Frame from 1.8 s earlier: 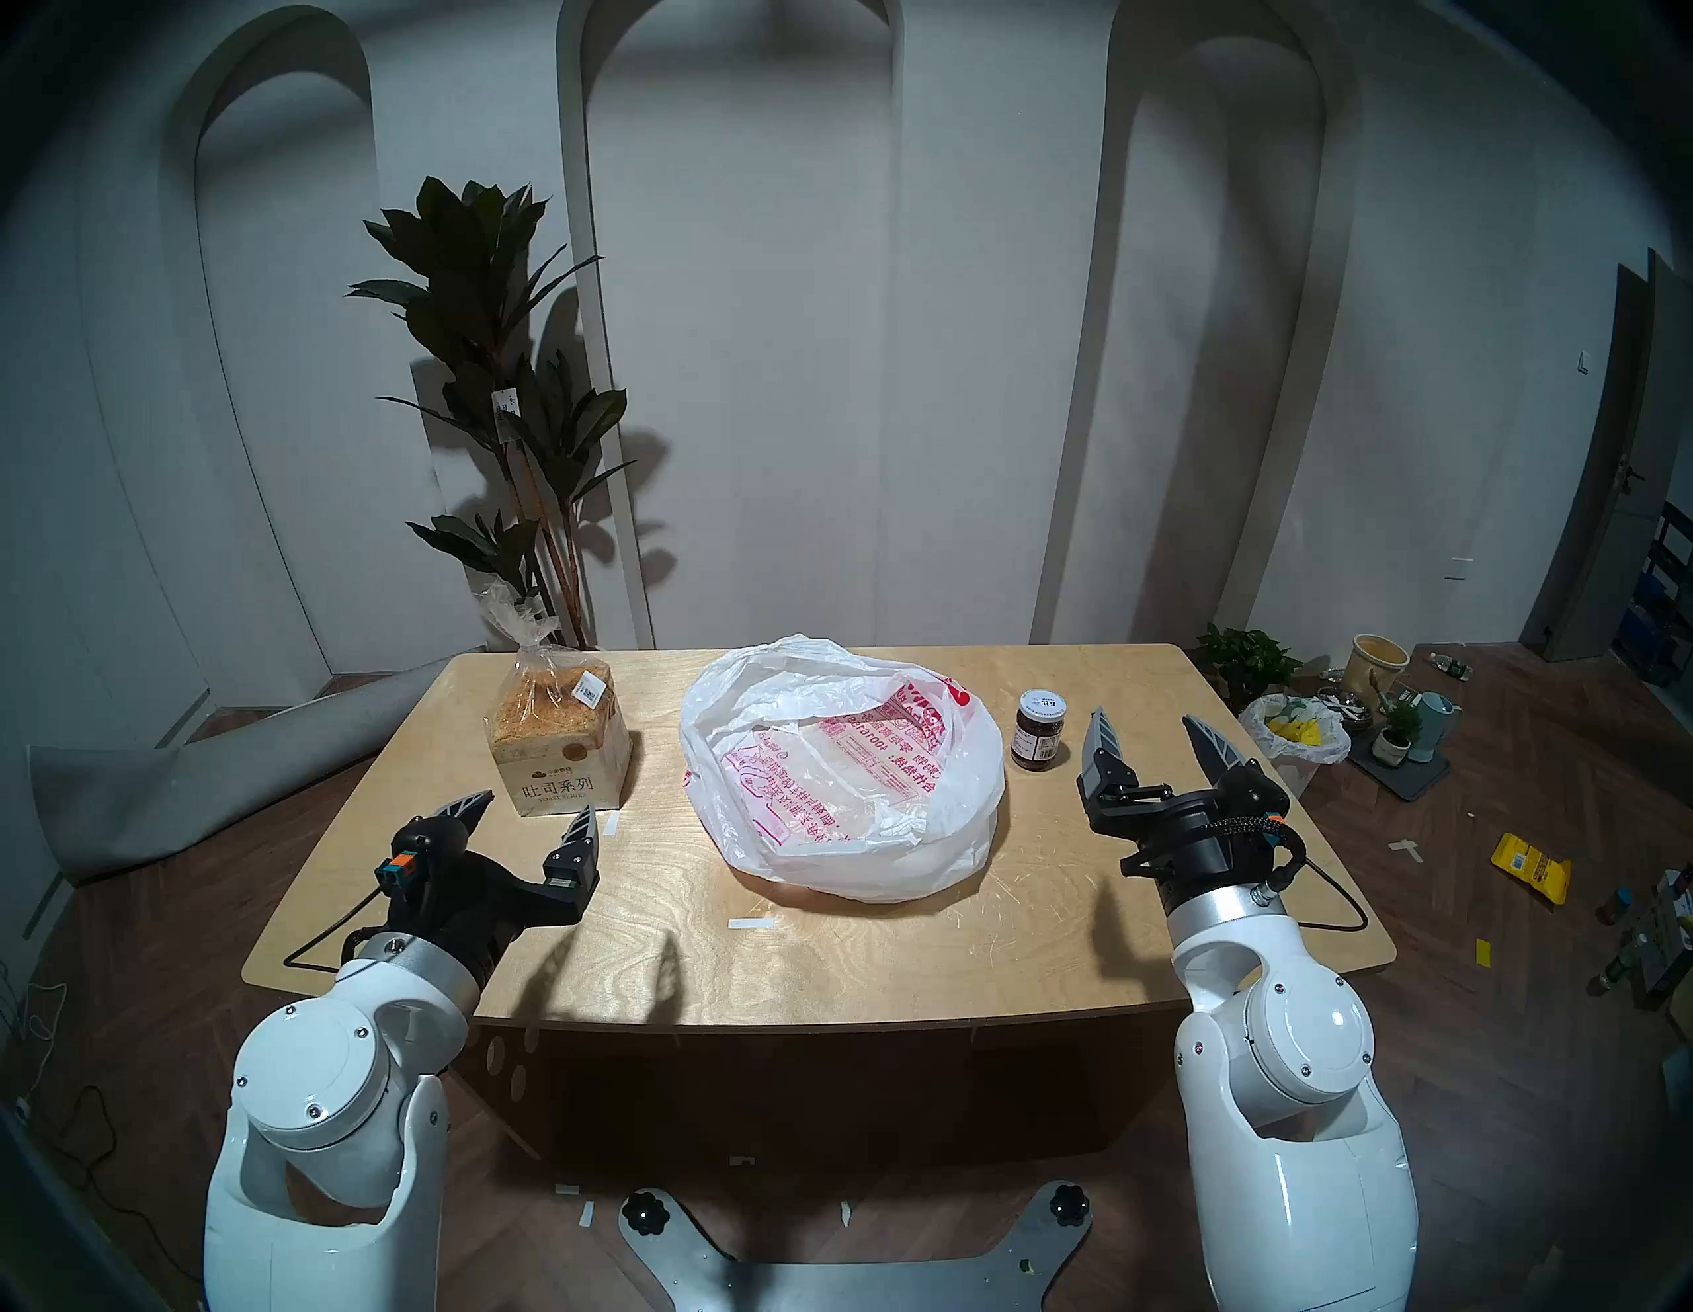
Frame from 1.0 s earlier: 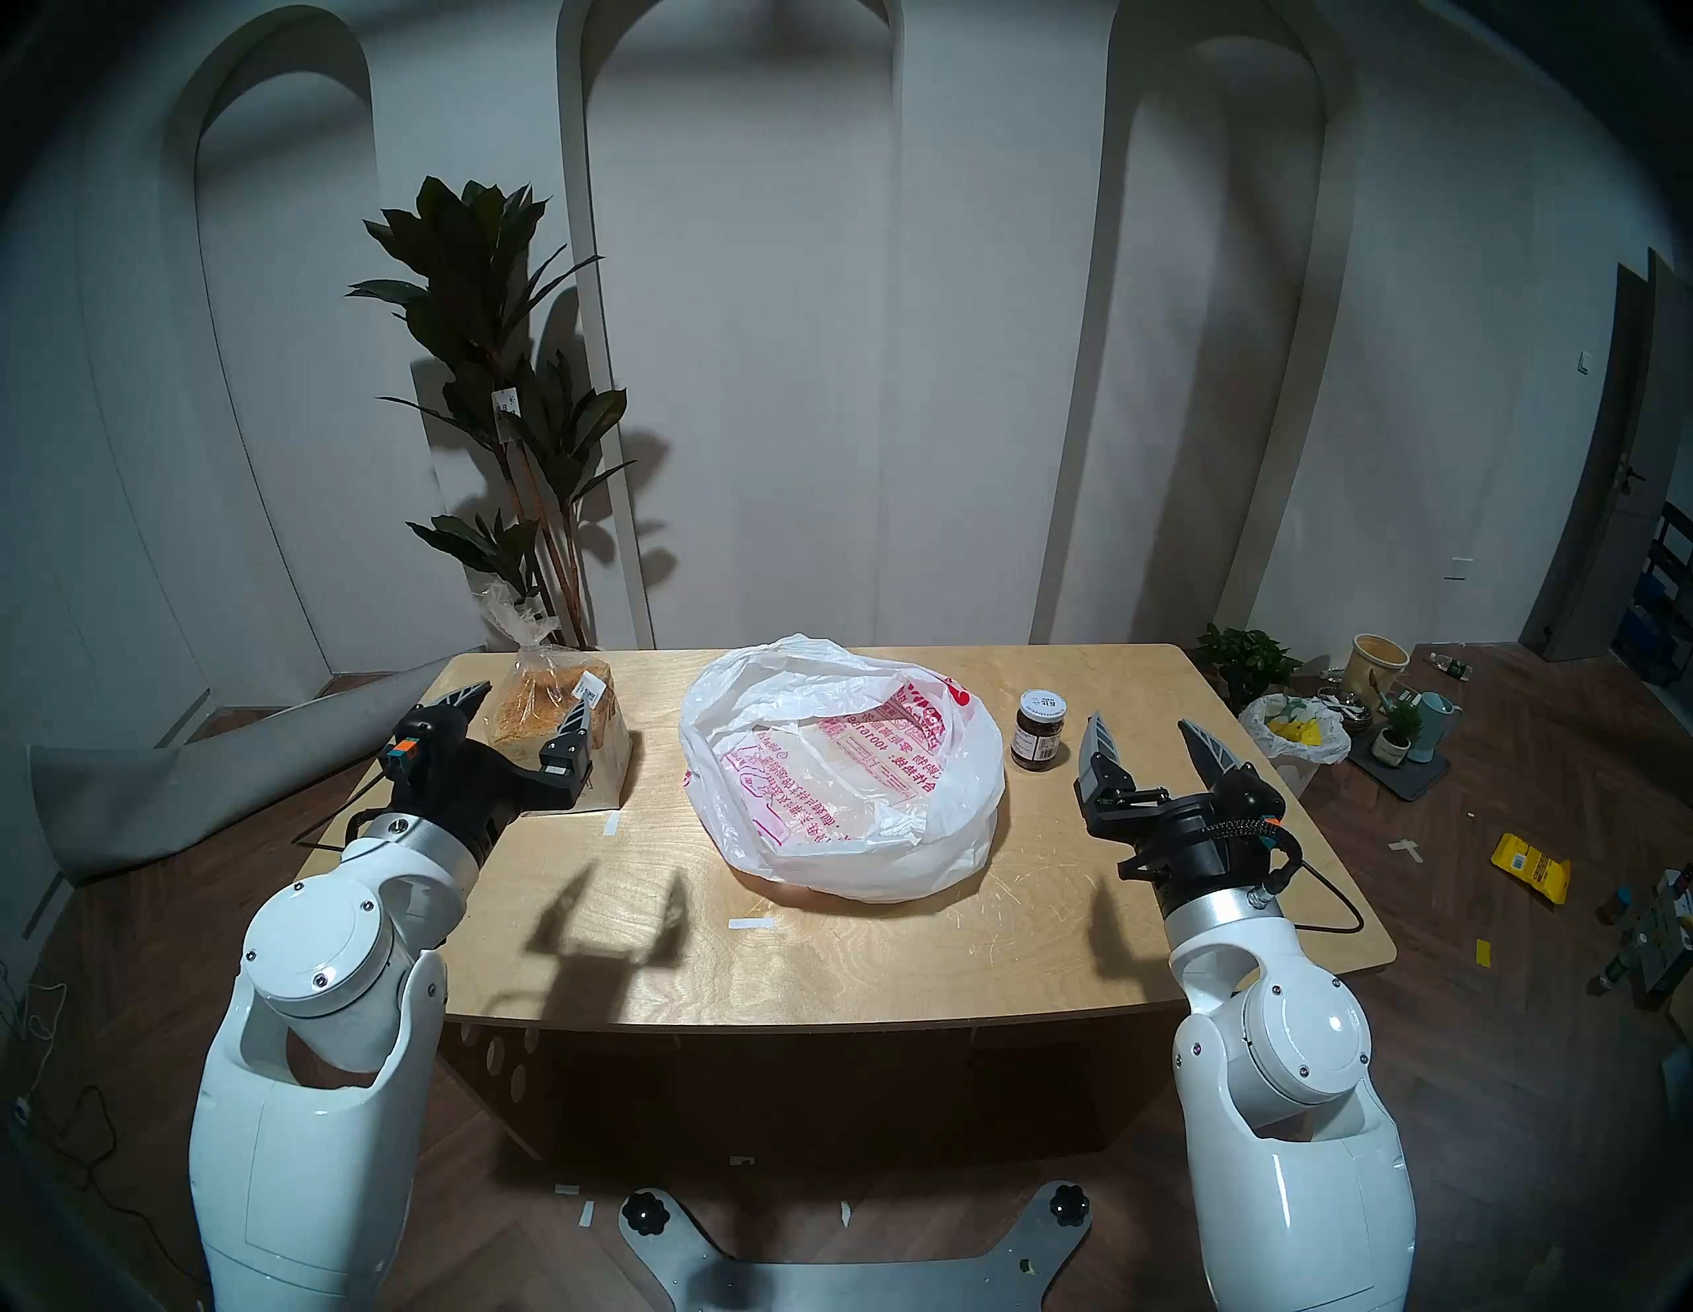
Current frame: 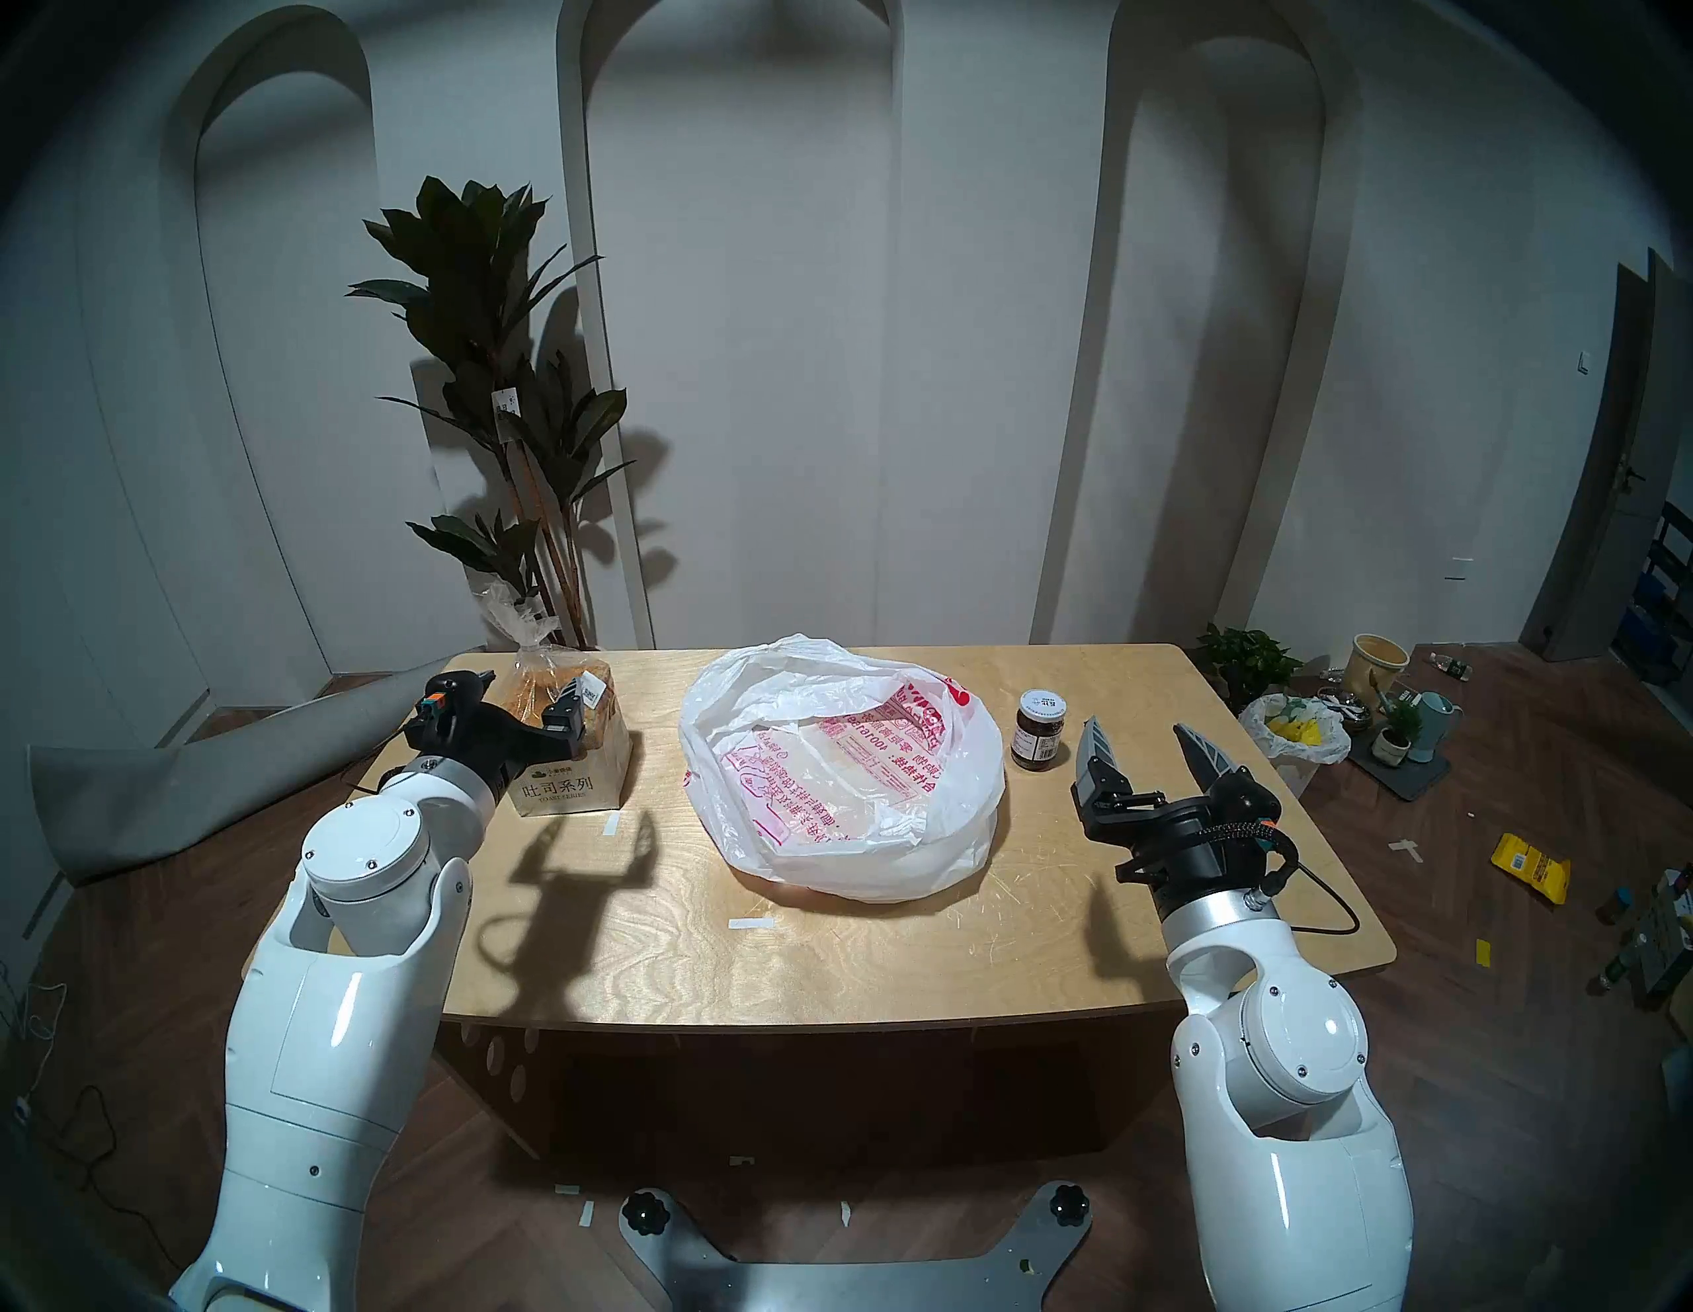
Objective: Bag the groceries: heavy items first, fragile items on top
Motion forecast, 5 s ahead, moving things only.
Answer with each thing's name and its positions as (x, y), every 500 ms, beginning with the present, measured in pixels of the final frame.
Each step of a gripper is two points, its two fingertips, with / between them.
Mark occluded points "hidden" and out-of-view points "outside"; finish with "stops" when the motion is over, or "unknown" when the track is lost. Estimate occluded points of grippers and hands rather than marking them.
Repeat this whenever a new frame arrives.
bagged loaf of bread: (558, 730) (558, 730) (560, 730) (560, 730) (560, 727) (568, 708) (577, 690) (627, 598) (761, 571) (850, 666) (821, 697)
robot's left gripper: (497, 668)/(574, 674) (499, 645)/(574, 650) (517, 636)/(588, 640) (522, 636)/(590, 638) (511, 640)/(577, 640) (525, 641)/(572, 639) (569, 600)/(574, 600) (631, 495)/(636, 495) (756, 420)/(760, 422) (915, 532)/(919, 536) (850, 563)/(855, 568)

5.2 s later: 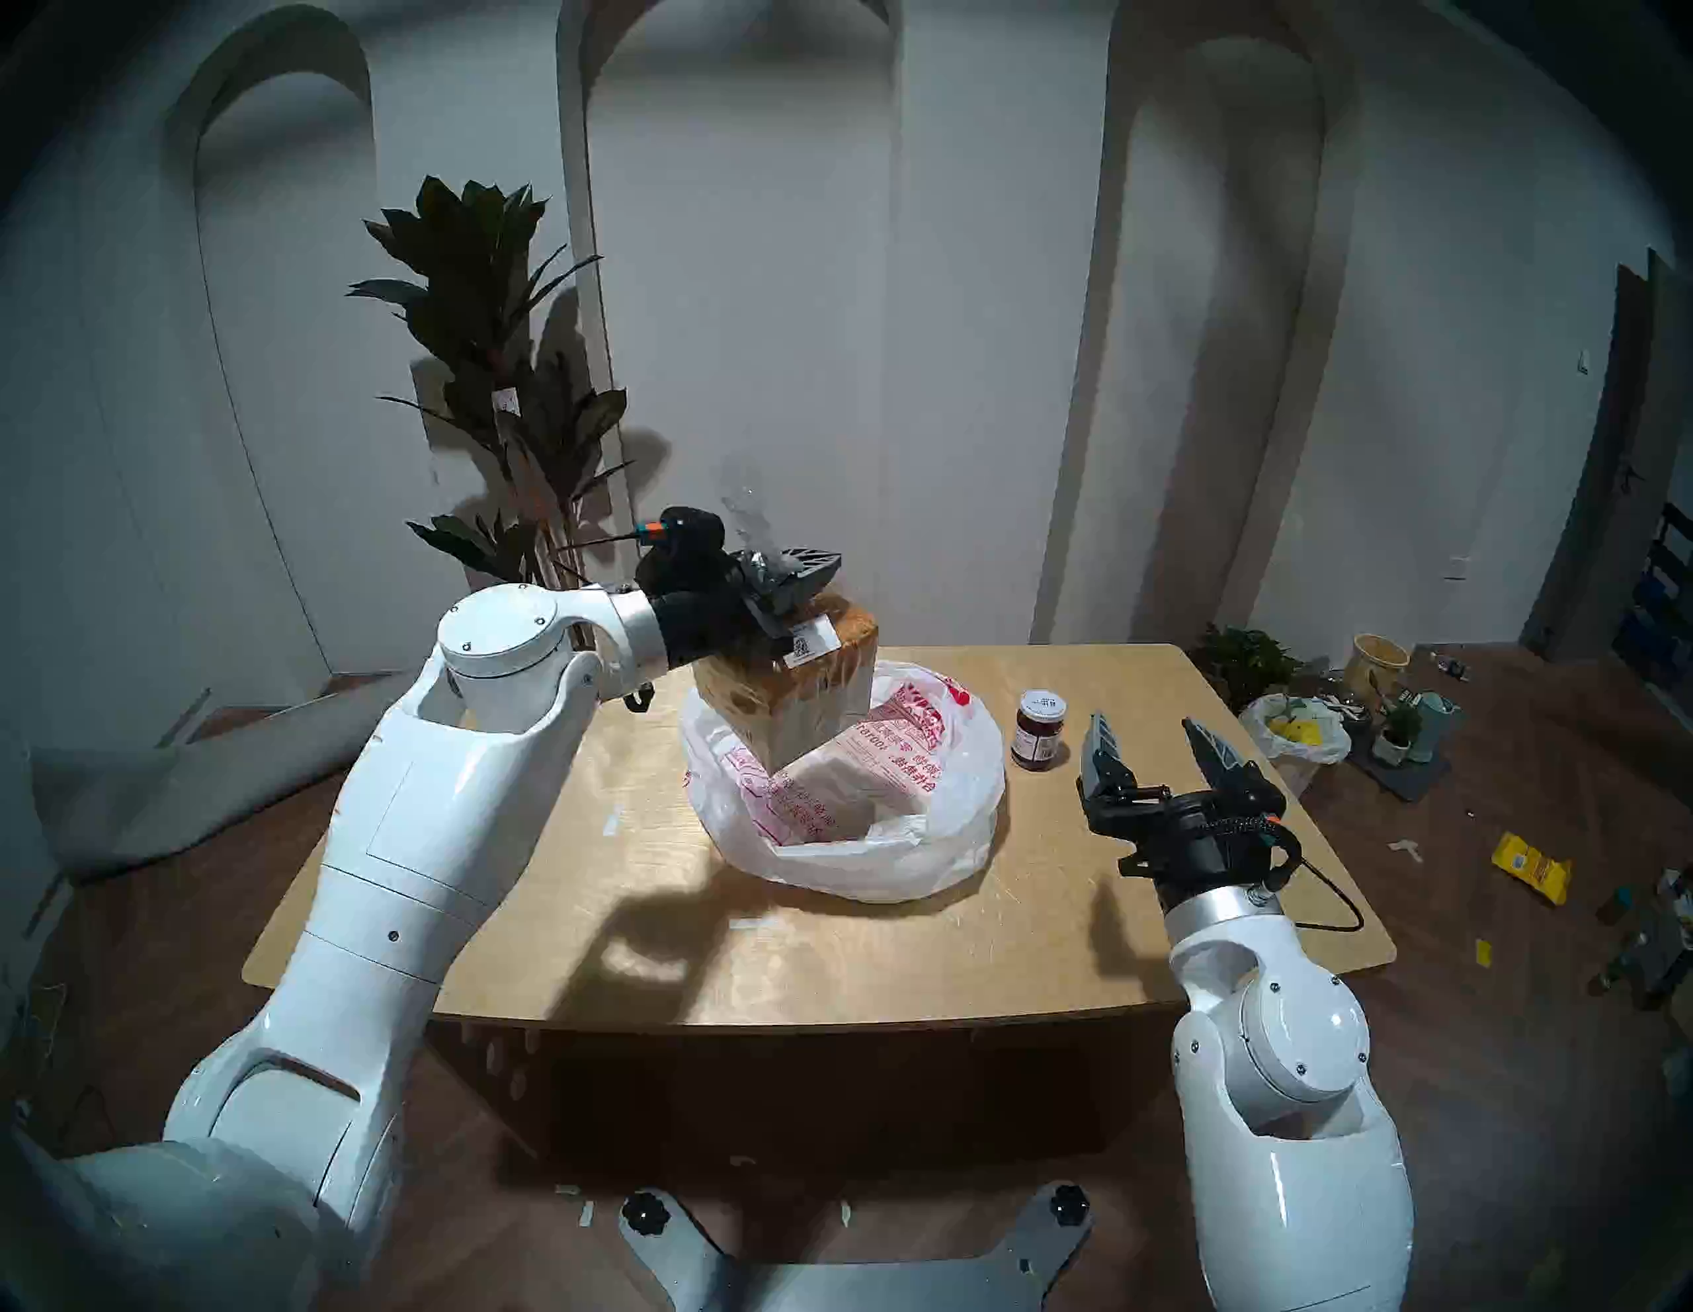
bagged loaf of bread: (786, 672) (803, 714) (811, 725) (825, 749) (828, 776) (839, 784) (840, 785) (833, 778) stops
robot's left gripper: (839, 554)/(844, 558) (855, 604)/(859, 607) (853, 619)/(858, 622) (860, 633)/(865, 636) (874, 698)/(878, 700) (878, 686)/(883, 689) (882, 698)/(887, 701) (857, 670)/(909, 706) (719, 553)/(782, 584) (483, 558)/(555, 564) (461, 623)/(532, 616)

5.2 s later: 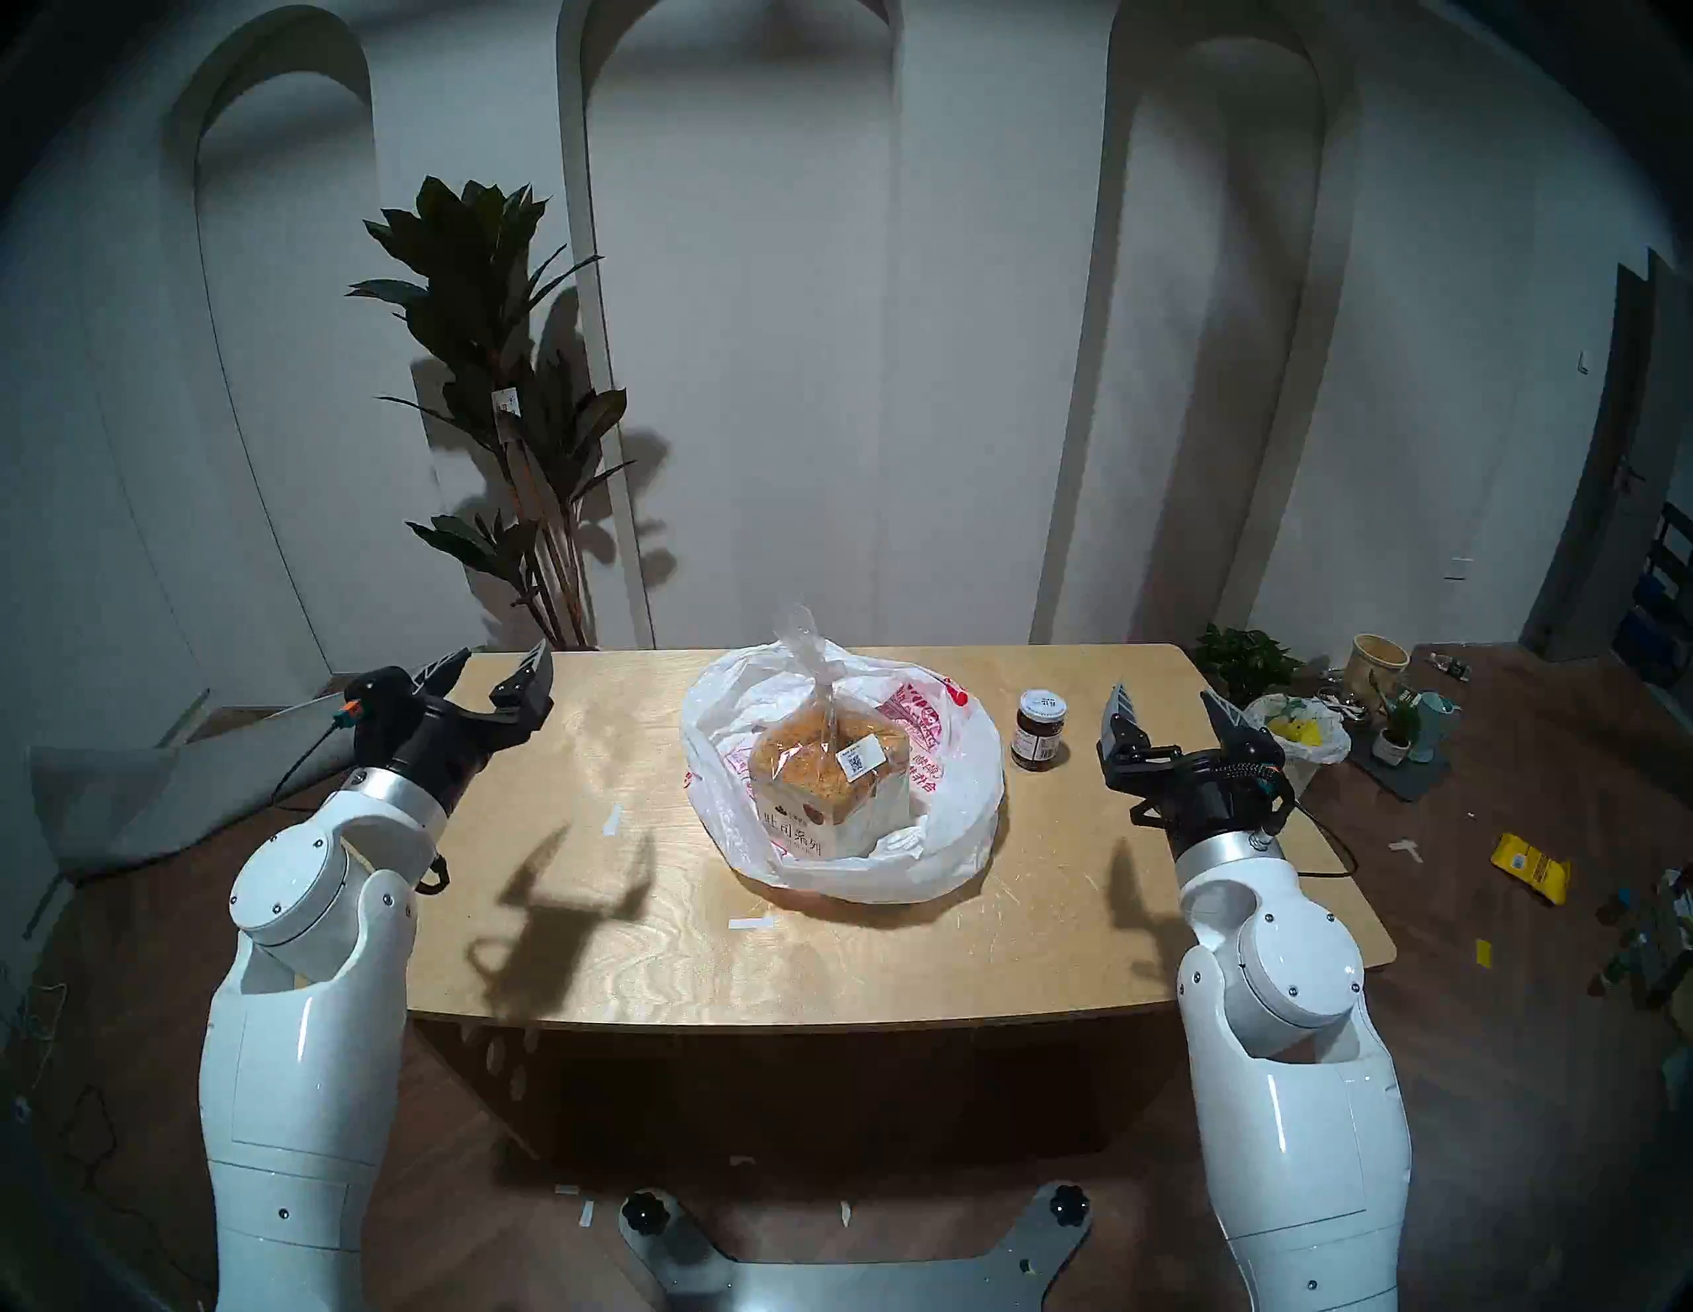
small dark jar with white lid: (1037, 727) (1037, 727) (1037, 727) (1037, 727) (1037, 727) (1037, 727) (1034, 725) (1030, 698) (1026, 659) (971, 574) (920, 624)
robot's left gripper: (471, 644)/(543, 638) (470, 682)/(547, 680) (465, 694)/(543, 692) stops
robot's right gripper: (1199, 697)/(1118, 688) (1166, 732)/(1092, 728) (1137, 746)/(1068, 743) (1107, 734)/(1042, 733) (1079, 721)/(1016, 723) (1066, 713)/(1006, 715) (1055, 710)/(996, 712) (1040, 702)/(1011, 703) (1034, 641)/(1004, 640) (963, 530)/(932, 532) (915, 592)/(884, 597)

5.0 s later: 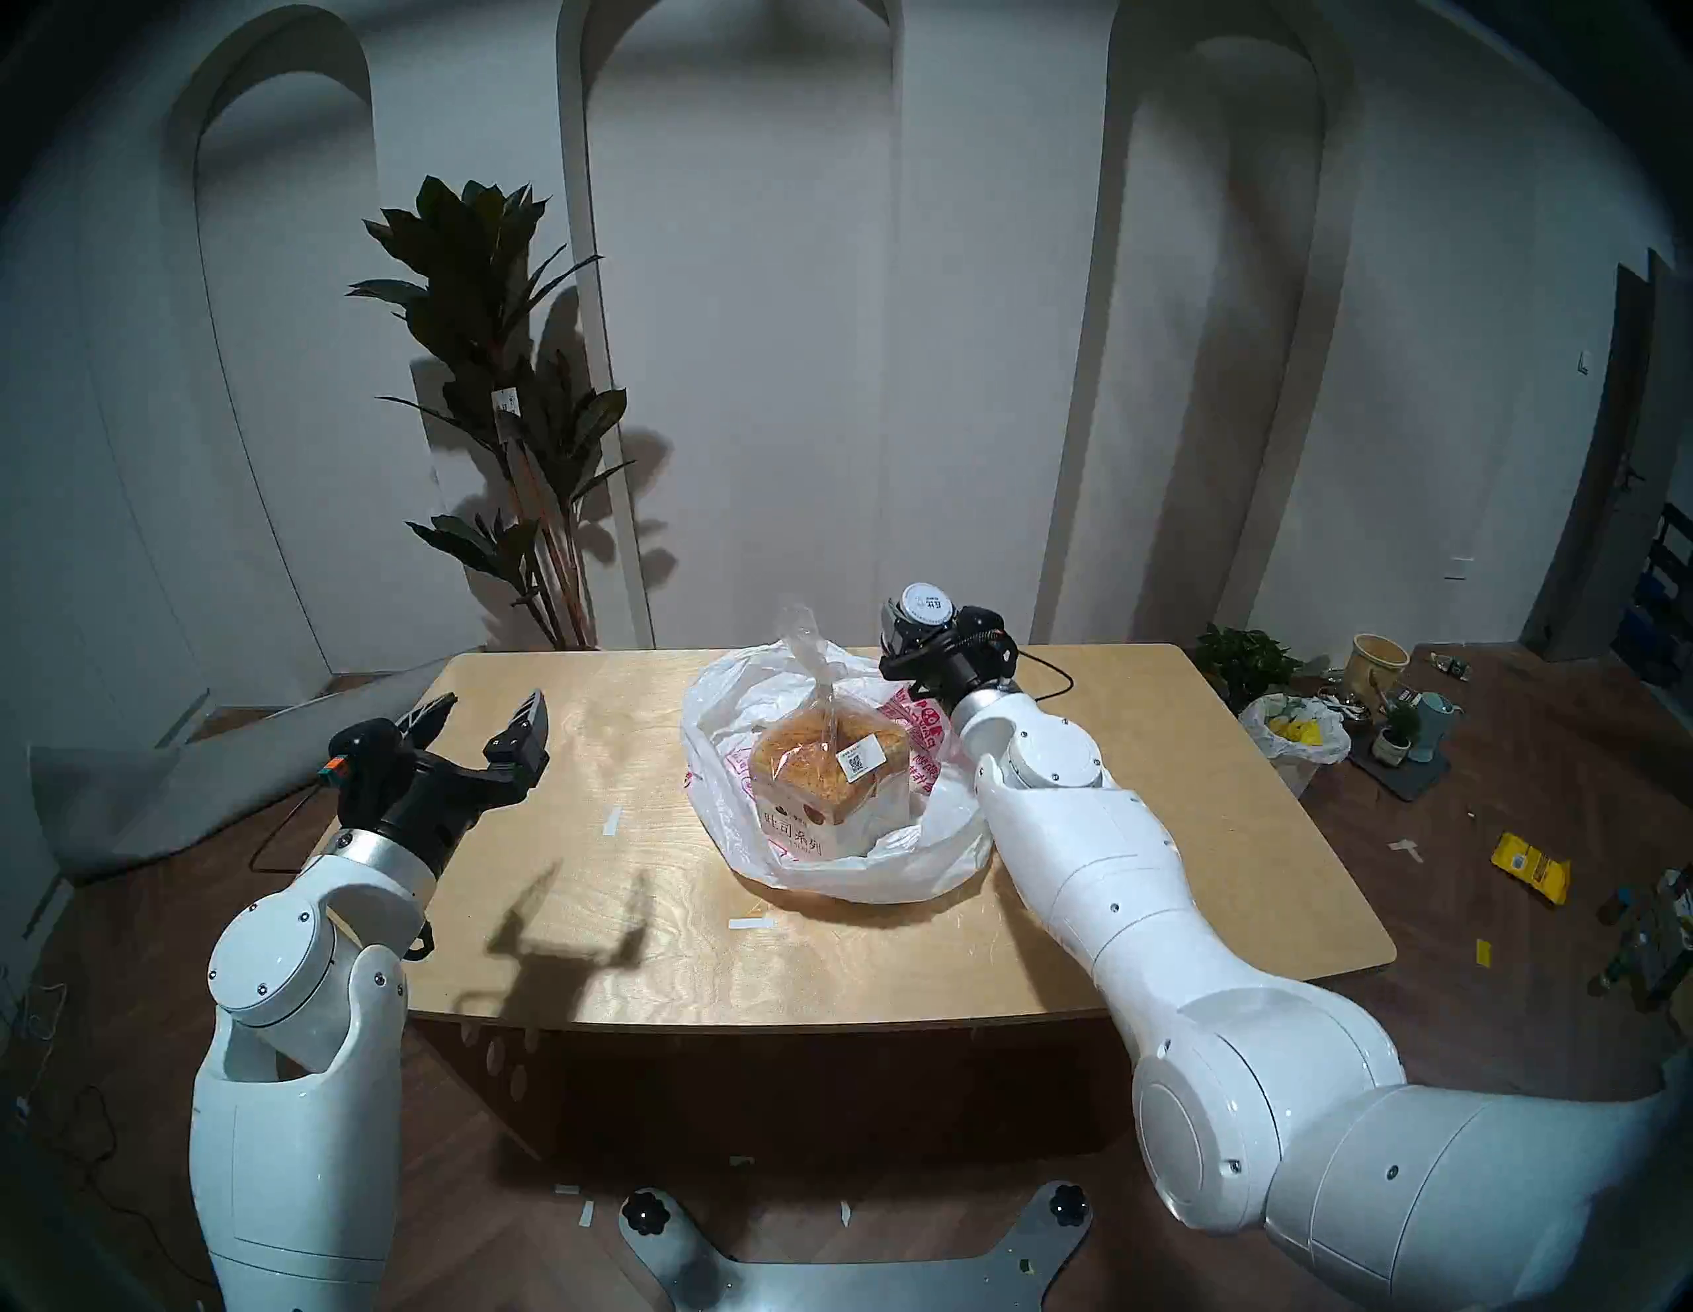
small dark jar with white lid: (920, 624) (917, 675) (929, 703) (931, 721) (913, 732) (909, 746) (916, 762) stops
robot's right gripper: (915, 592)/(884, 597) (907, 650)/(877, 660) (927, 679)/(898, 689) (939, 699)/(909, 705) (905, 709)/(876, 716) (911, 724)/(881, 732) (917, 735)/(888, 743) (931, 716)/(873, 730) (944, 599)/(882, 609) (1094, 444)/(1022, 443) (1202, 457)/(1127, 450)

